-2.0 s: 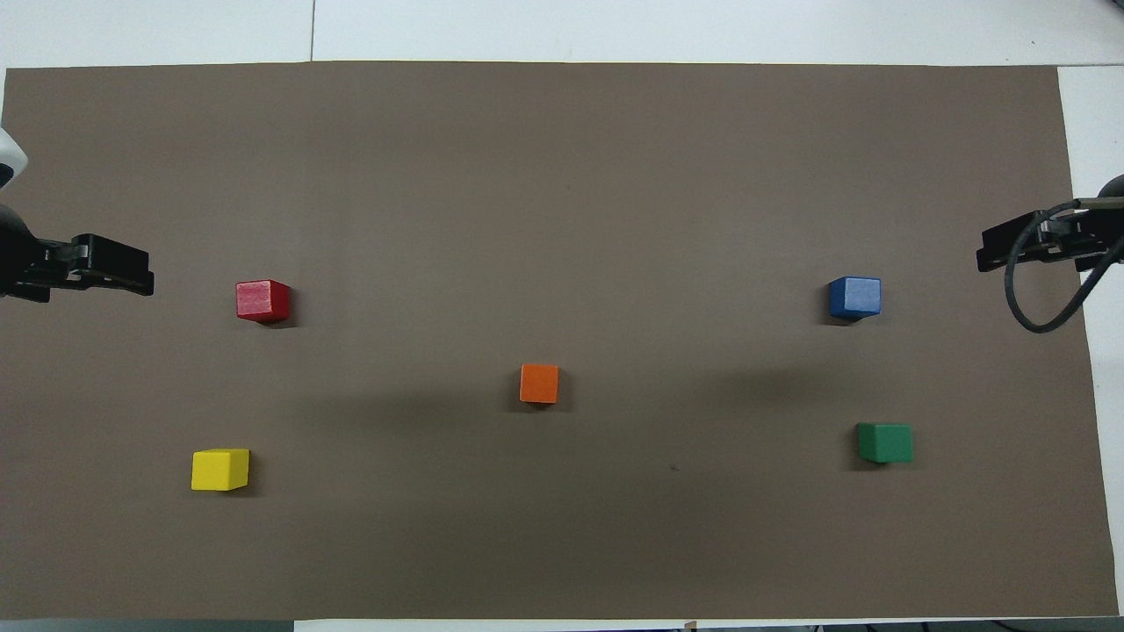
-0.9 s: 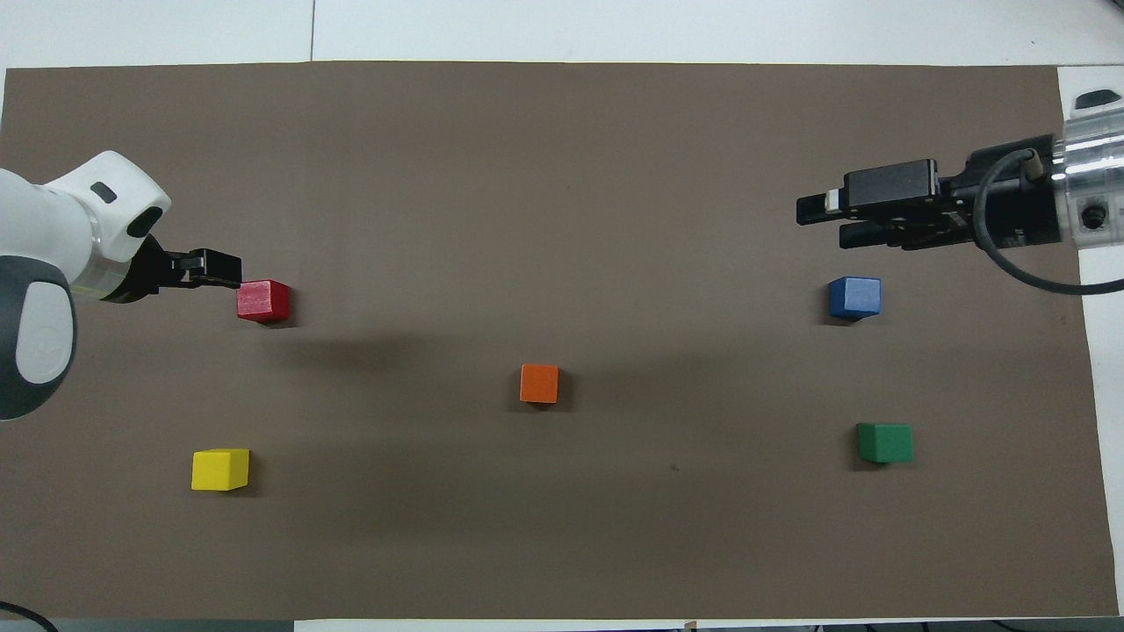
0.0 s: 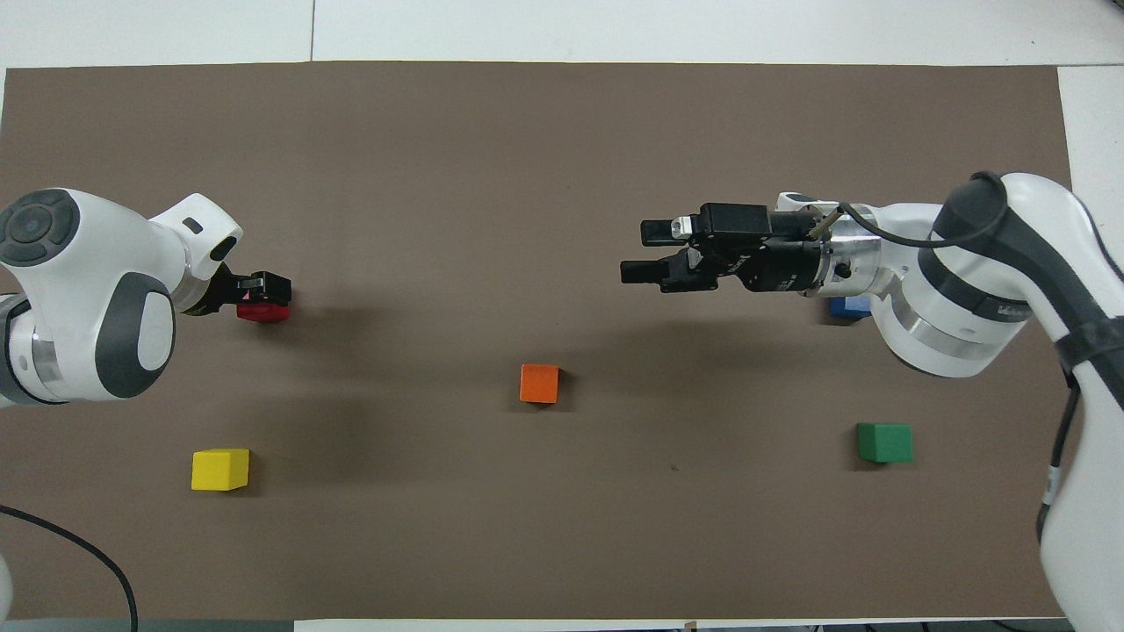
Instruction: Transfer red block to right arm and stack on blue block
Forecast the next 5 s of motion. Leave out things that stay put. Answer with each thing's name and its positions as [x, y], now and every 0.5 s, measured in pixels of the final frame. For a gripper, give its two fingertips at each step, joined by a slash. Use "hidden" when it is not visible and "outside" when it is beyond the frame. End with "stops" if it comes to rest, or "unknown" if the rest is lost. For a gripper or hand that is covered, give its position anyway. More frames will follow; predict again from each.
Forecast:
red block: [263, 300] [264, 300] [269, 301] [259, 342] [302, 354] [394, 309] [432, 310] [469, 292] [490, 290] [498, 289] [523, 272]
robot's left gripper: [276, 294]/[211, 300] [286, 296]/[224, 301] [286, 292]/[252, 302] [276, 323]/[235, 350] [322, 322]/[295, 378] [410, 285]/[408, 340] [444, 280]/[450, 335] [475, 263]/[491, 314] [499, 263]/[520, 310] [495, 259]/[517, 307] [437, 222]/[478, 301]
robot's right gripper: [620, 271]/[639, 235] [556, 292]/[603, 262] [494, 306]/[542, 274] [479, 309]/[524, 278] [478, 306]/[523, 275] [478, 304]/[522, 273] [478, 302]/[521, 271] [478, 300]/[520, 269] [476, 295]/[507, 270] [473, 289]/[497, 269] [478, 272]/[492, 247]

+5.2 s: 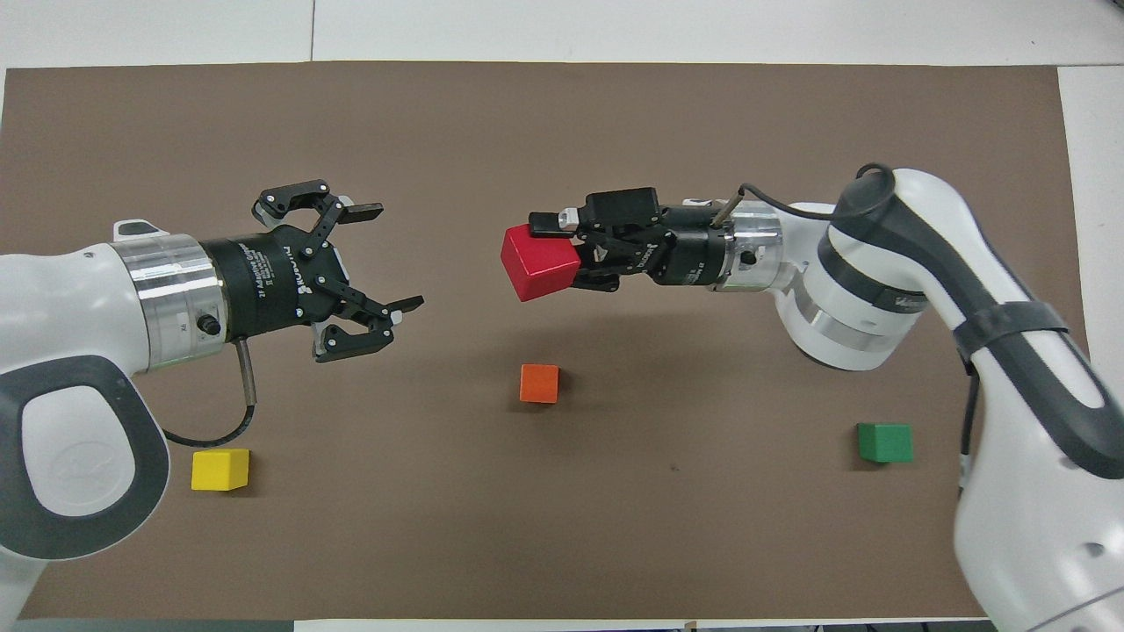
red block: [541, 262] [710, 247] [852, 235] [903, 248] [894, 263] [888, 279] [880, 288] stops
robot's left gripper: [372, 206]/[411, 292] [232, 202]/[245, 293] [184, 250]/[120, 312] [156, 293]/[59, 307] [188, 291]/[96, 297] [183, 298]/[91, 305] [168, 301]/[73, 310] [171, 294]/[77, 303] [174, 269]/[81, 279] stops
robot's right gripper: [521, 257]/[530, 226] [703, 242]/[689, 215] [867, 219]/[827, 213] [929, 231]/[883, 229] [911, 248]/[869, 246] [907, 264]/[867, 262] [897, 273]/[858, 271] [893, 278]/[855, 277] [890, 279]/[852, 278] [889, 277]/[851, 275] [907, 278]/[842, 275]

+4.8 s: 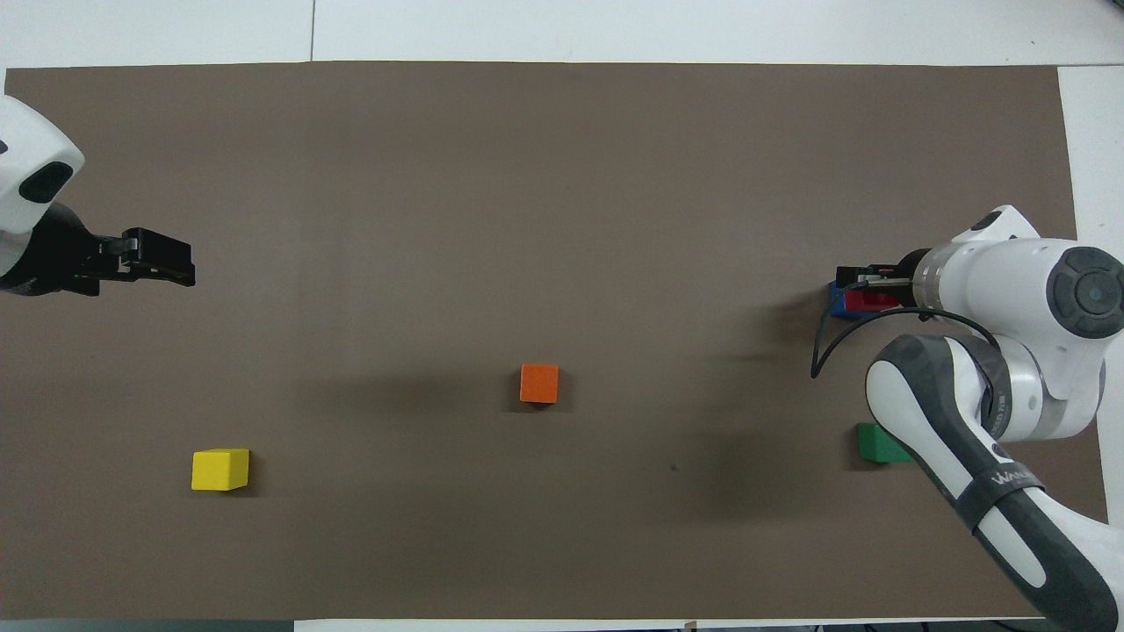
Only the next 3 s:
robot's right gripper: [898, 277]/[846, 275] [927, 268]/[858, 266] [1009, 265]/[924, 269] [1066, 268]/[972, 272] [1072, 267]/[979, 269] [1081, 267]/[986, 269] [1081, 267]/[986, 270]

